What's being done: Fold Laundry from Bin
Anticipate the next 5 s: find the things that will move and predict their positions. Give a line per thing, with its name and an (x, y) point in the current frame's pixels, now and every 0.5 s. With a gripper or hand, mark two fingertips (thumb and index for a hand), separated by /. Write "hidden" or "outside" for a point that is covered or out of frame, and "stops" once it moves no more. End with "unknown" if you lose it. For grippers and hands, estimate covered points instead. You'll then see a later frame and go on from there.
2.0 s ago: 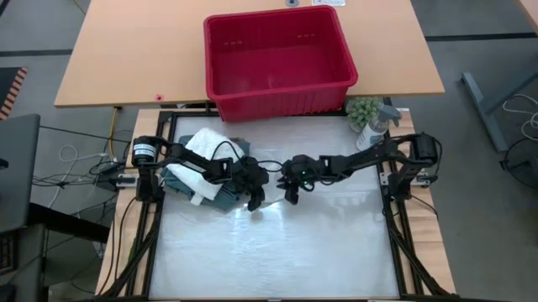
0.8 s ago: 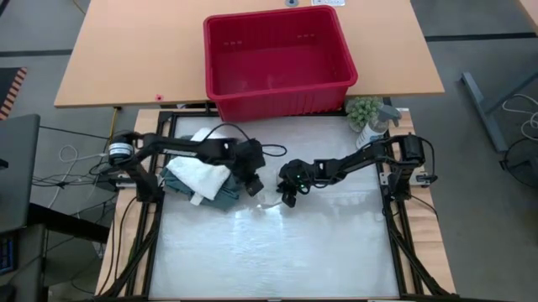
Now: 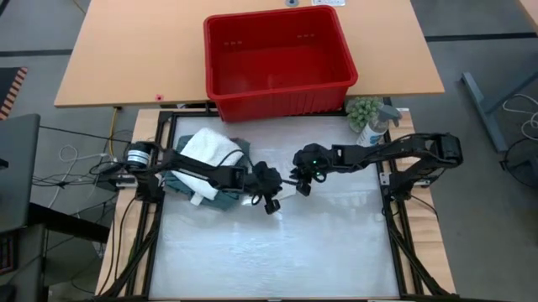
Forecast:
robot's left gripper: (282, 188)/(282, 188) (274, 188)/(274, 188) (273, 181)/(273, 181) (284, 185)/(284, 185) (281, 192)/(281, 192) (282, 191)/(282, 191) (289, 194)/(289, 194) (291, 174)/(291, 174) stops
robot's right gripper: (289, 177)/(290, 172) (287, 189)/(288, 184) (290, 187)/(290, 182) (283, 170)/(284, 165) (290, 164)/(291, 159) (292, 154)/(295, 150) (302, 175)/(310, 171) (297, 178)/(306, 174) stops

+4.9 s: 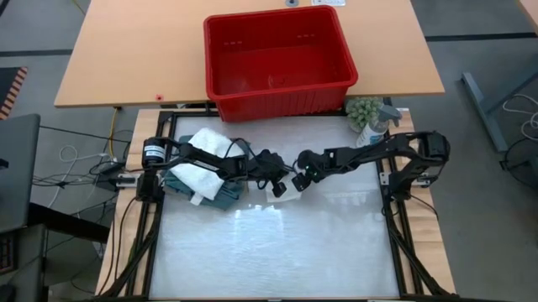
small white cloth: (282, 182) (283, 182) (283, 182) (283, 182) (281, 179) (264, 161) (218, 144) (195, 157) (201, 162) stops
robot's left gripper: (289, 173)/(289, 173) (288, 173)/(288, 173) (287, 173)/(287, 173) (288, 175)/(288, 175) (278, 168)/(278, 168) (253, 151)/(253, 151) (232, 151)/(232, 151) (201, 142)/(201, 142) (204, 146)/(204, 146) (176, 139)/(177, 139) (182, 148)/(194, 149)
robot's right gripper: (296, 181)/(304, 176) (292, 179)/(301, 174) (292, 184)/(302, 179) (295, 183)/(298, 182) (296, 178)/(297, 178) (275, 159)/(275, 159) (224, 143)/(225, 143) (199, 153)/(199, 152) (215, 153)/(220, 148) (240, 138)/(248, 130) (264, 143)/(271, 133)

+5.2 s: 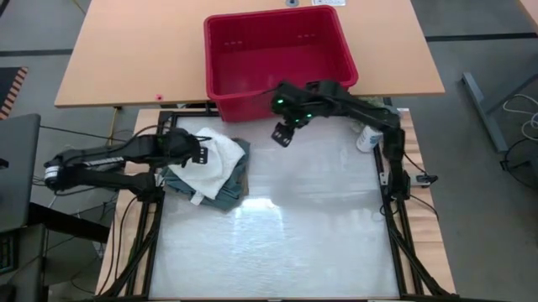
small white cloth: (204, 162) (210, 162) (245, 164) (261, 167) (268, 169) (268, 169) (268, 169) (268, 170) (266, 171) (267, 172) (266, 162)
white towel with tag: (206, 164) (211, 163) (247, 167) (263, 171) (270, 174) (270, 174) (270, 174) (270, 174) (267, 175) (267, 177) (266, 167)
folded teal garment: (208, 172) (214, 171) (247, 175) (261, 178) (267, 180) (267, 180) (267, 180) (267, 181) (265, 183) (265, 184) (265, 177)
folded gray-brown cloth: (212, 172) (217, 171) (247, 177) (259, 181) (265, 183) (265, 183) (265, 183) (265, 184) (262, 184) (262, 185) (262, 177)
robot's left gripper: (186, 150)/(199, 151) (192, 160)/(202, 161) (228, 164)/(235, 163) (261, 153)/(267, 155) (246, 134)/(252, 138) (230, 149)/(237, 151) (234, 160)/(240, 160) (242, 165)/(247, 165) (244, 171)/(249, 171) (253, 180)/(254, 180) (254, 170)/(255, 169)
robot's right gripper: (277, 134)/(284, 123) (308, 118)/(318, 106) (323, 107)/(334, 96) (328, 107)/(340, 99) (309, 154)/(320, 152) (304, 194)/(313, 197) (298, 196)/(307, 201) (292, 187)/(302, 191) (283, 190)/(292, 194) (284, 192)/(287, 193) (281, 176)/(283, 177)

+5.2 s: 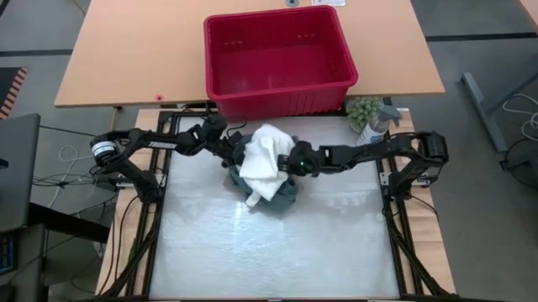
small white cloth: (266, 156) (264, 157) (263, 159) (262, 159) (263, 159) (265, 165) (266, 168) (265, 163) (265, 146) (272, 117) (276, 89)
white towel with tag: (266, 163) (263, 163) (261, 164) (260, 163) (262, 163) (266, 169) (268, 173) (268, 169) (269, 154) (275, 125) (280, 98)
folded teal garment: (265, 173) (261, 172) (259, 172) (258, 172) (260, 173) (264, 178) (267, 183) (268, 181) (270, 166) (278, 141) (283, 117)
folded gray-brown cloth: (262, 173) (262, 172) (261, 171) (261, 171) (263, 172) (266, 177) (270, 182) (273, 179) (275, 164) (282, 143) hidden
robot's left gripper: (254, 168)/(254, 168) (241, 162)/(248, 163) (234, 158)/(243, 163) (231, 146)/(241, 154) (233, 154)/(243, 162) (244, 168)/(252, 175) (250, 184)/(255, 187) (253, 173)/(256, 173) (253, 163)/(256, 162) (263, 136)/(265, 134) (264, 111)/(266, 108)
robot's right gripper: (281, 166)/(283, 167) (288, 174)/(290, 174) (287, 177)/(290, 177) (288, 181)/(290, 181) (288, 181)/(290, 181) (289, 182)/(291, 182) (289, 182)/(291, 182) (288, 178)/(290, 177) (285, 159)/(287, 158) (291, 133)/(293, 132) (297, 103)/(300, 103)

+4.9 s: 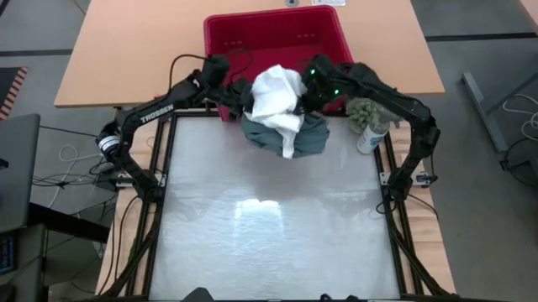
small white cloth: (276, 93) (278, 75) (274, 53) (268, 32) (262, 34) (270, 55) (271, 60) (272, 66) stops
white towel with tag: (279, 102) (282, 82) (277, 60) (271, 39) (266, 37) (272, 57) (273, 61) (274, 68) stops
folded teal garment: (282, 121) (288, 101) (280, 78) (271, 57) (270, 50) (274, 66) (274, 70) stops
hand on the left: outside outside outside (214, 289)/(198, 287) (229, 240)/(216, 236) (235, 232)/(220, 231) (244, 236)/(224, 233) (243, 225)/(224, 226) (239, 227)/(220, 231) (233, 232)/(215, 237) (220, 246)/(206, 243)
hand on the right: outside outside outside (324, 276)/(339, 270) (308, 229)/(322, 223) (314, 230)/(329, 224) (319, 237)/(335, 227) (328, 226)/(346, 221) (339, 236)/(356, 226) (352, 249)/(368, 237) (363, 271)/(376, 259)
robot's left gripper: (264, 116)/(266, 113) (265, 98)/(267, 94) (265, 75)/(266, 71) (246, 50)/(248, 46) (252, 51)/(252, 47) (252, 66)/(255, 62) (248, 74)/(253, 70) (245, 69)/(255, 59) (258, 25)/(265, 21) (266, 16)/(263, 13) (256, 1)/(253, 5)
robot's right gripper: (297, 110)/(299, 109) (301, 88)/(303, 87) (303, 64)/(305, 63) (288, 46)/(290, 46) (282, 35)/(284, 36) (288, 58)/(290, 58) (297, 70)/(300, 70) (306, 61)/(316, 60) (306, 30)/(316, 28) (308, 13)/(315, 8) outside

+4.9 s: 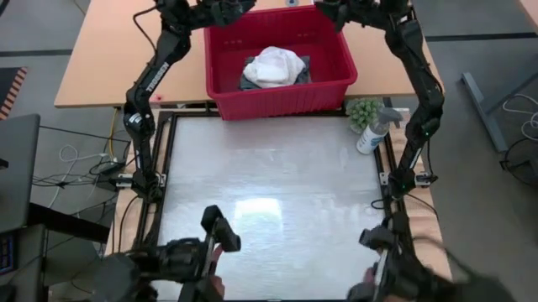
hand on the right: (369, 271)/(384, 264) (340, 270)/(343, 238) outside outside outside outside outside outside outside outside outside
robot's left gripper: outside/(253, 2) outside/(255, 3) (246, 5)/(238, 17) (206, 36)/(210, 60) (206, 93)/(208, 114) (211, 123)/(215, 140) (217, 142)/(220, 158) (206, 155)/(204, 171) (210, 163)/(209, 179) (212, 170)/(211, 184) (212, 170)/(211, 184)
robot's right gripper: (316, 6)/outside outside (320, 25)/(317, 13) (405, 74)/(408, 58) (387, 123)/(386, 108) (378, 145)/(378, 134) (359, 154)/(357, 144) (345, 166)/(343, 156) (338, 174)/(336, 165) (338, 180)/(335, 170) (338, 180)/(335, 171)

